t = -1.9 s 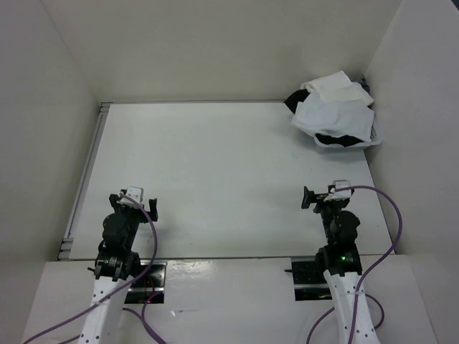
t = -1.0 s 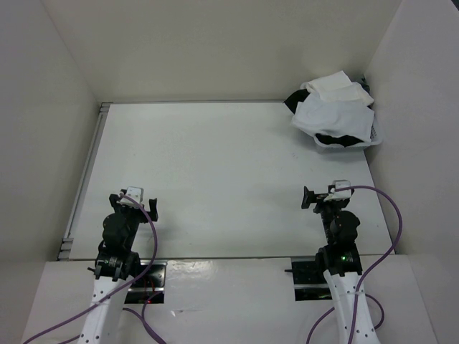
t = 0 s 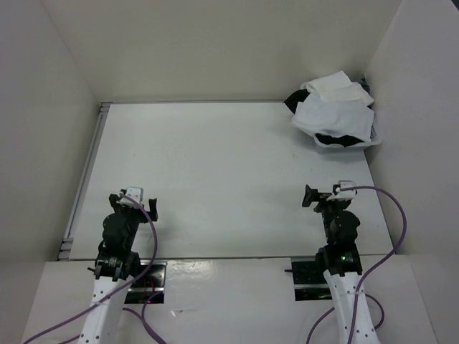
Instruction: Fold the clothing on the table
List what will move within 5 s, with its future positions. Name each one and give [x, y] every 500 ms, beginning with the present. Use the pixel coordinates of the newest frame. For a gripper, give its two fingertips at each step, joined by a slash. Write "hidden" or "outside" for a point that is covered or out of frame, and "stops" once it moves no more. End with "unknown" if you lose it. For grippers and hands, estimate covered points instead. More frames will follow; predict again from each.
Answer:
white cloth: [333, 118] [333, 118] [333, 118] [333, 118] [333, 118] [333, 118] [333, 118] [332, 117] [305, 101] [204, 114] [204, 177]
robot's left gripper: [131, 195]/[155, 198] [139, 181]/[159, 180] [166, 191]/[160, 178] [149, 174]/[152, 173] [158, 133]/[177, 128] [172, 147]/[195, 144] [166, 141]/[190, 138] [168, 141]/[191, 138] [163, 136]/[187, 132] [155, 143]/[178, 140] [164, 162]/[186, 159]
robot's right gripper: [307, 185]/[332, 185] [322, 164]/[334, 173] [304, 173]/[295, 188] [307, 146]/[320, 146] [277, 109]/[300, 116] [321, 109]/[343, 118] [324, 119]/[344, 129] [332, 119]/[332, 119] [318, 76]/[318, 76] [227, 84]/[230, 83] [234, 157]/[257, 151]

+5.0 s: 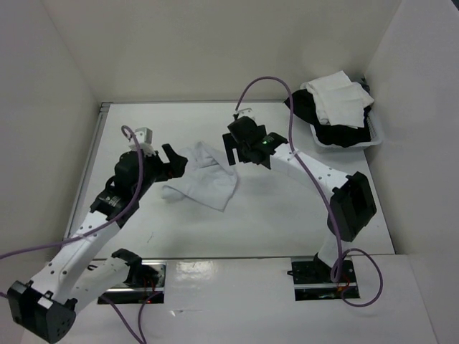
robot's left gripper: [165, 162]/[186, 159] [164, 189]/[185, 182] [155, 206]/[168, 197] [156, 215]/[168, 206] [160, 200]/[169, 194] [165, 195]/[165, 195] [162, 191]/[162, 191] [164, 191]/[164, 191] [164, 189]/[164, 189] stops
robot's right gripper: [234, 157]/[257, 151] [236, 146]/[260, 140] [234, 152]/[257, 146] [235, 154]/[258, 149] [236, 154]/[259, 148] [226, 166]/[246, 158] [214, 234]/[228, 217] [221, 223]/[234, 209] [213, 213]/[224, 201] [219, 202]/[222, 200] [224, 197]/[224, 197]

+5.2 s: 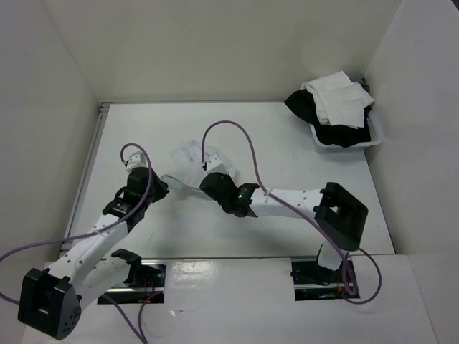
white cloth: [202, 171] [202, 169] [213, 175] [216, 176] [217, 178] [210, 184] [211, 189] [219, 177] [224, 151] [224, 144] [219, 156]
robot's left gripper: [166, 184]/[166, 184] [178, 180]/[178, 180] [184, 169]/[184, 169] [183, 166]/[183, 166] [180, 165]/[180, 165] [174, 168]/[174, 168] [174, 164]/[174, 164] [178, 155]/[178, 155] [190, 124]/[190, 124] [185, 95]/[185, 95] [185, 109]/[185, 109]
robot's right gripper: [224, 188]/[224, 188] [226, 173]/[226, 173] [238, 160]/[238, 160] [250, 158]/[250, 158] [248, 161]/[248, 161] [246, 170]/[246, 170] [247, 168]/[247, 168] [264, 145]/[264, 145] [257, 122]/[257, 122] [268, 94]/[268, 94] [262, 96]/[262, 96]

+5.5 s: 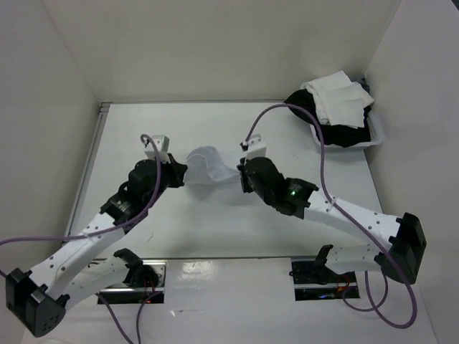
white cloth: [214, 168] [215, 189] [213, 192] [213, 192] [213, 192] [213, 192] [213, 191] [211, 187] [209, 179] [205, 169] [204, 167]
robot's left gripper: [185, 165]/[185, 165] [175, 197]/[192, 196] [175, 201]/[194, 199] [176, 178]/[198, 173] [172, 172]/[194, 166] [170, 171]/[191, 164] [179, 178]/[200, 172] [181, 171]/[200, 165] [181, 159]/[201, 152] [182, 147]/[200, 141] [182, 144]/[201, 138]
robot's right gripper: [242, 173]/[242, 173] [227, 212]/[239, 206] [227, 211]/[242, 205] [244, 177]/[259, 175] [241, 173]/[255, 171] [237, 168]/[251, 166] [233, 166]/[246, 163] [231, 165]/[247, 163] [238, 149]/[255, 148] [237, 140]/[254, 140] [229, 143]/[246, 141]

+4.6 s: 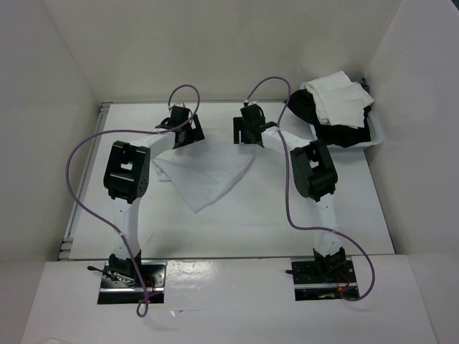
white cloth: [204, 167] [204, 167] [201, 174] [208, 171] [220, 160] stops
robot's left gripper: [183, 144]/[201, 138] [182, 146]/[200, 140] [179, 151]/[198, 145] [179, 152]/[198, 146] [180, 148]/[198, 142] [178, 139]/[197, 132] [170, 150]/[192, 144] [160, 181]/[181, 174] [160, 185]/[181, 177] stops
robot's right gripper: [237, 140]/[254, 139] [217, 147]/[234, 144] [217, 169]/[234, 164] [230, 157]/[247, 155] [234, 141]/[251, 139] [237, 145]/[254, 142] [214, 173]/[233, 165] [225, 210]/[242, 200] [229, 202]/[244, 194] [234, 188]/[244, 184] [237, 186]/[237, 186]

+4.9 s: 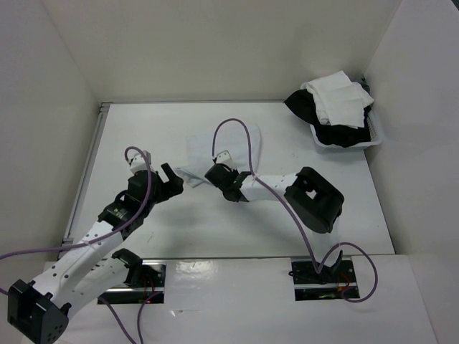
white cloth: [222, 158] [222, 160] [224, 168] [227, 176] [229, 179] stops
robot's left gripper: [160, 187]/[181, 179] [160, 186]/[181, 179] [170, 197]/[192, 191] [178, 192]/[199, 187] [183, 198]/[205, 194] [183, 200]/[204, 196] [186, 207]/[208, 202] [184, 211]/[198, 208] [189, 210]/[196, 208] [181, 210]/[191, 207] [184, 208]/[189, 206]
robot's right gripper: [237, 186]/[238, 186] [237, 177]/[237, 177] [239, 173]/[239, 173] [245, 188]/[245, 188] [245, 191]/[246, 190] [238, 195]/[255, 190] [237, 197]/[255, 192] stops

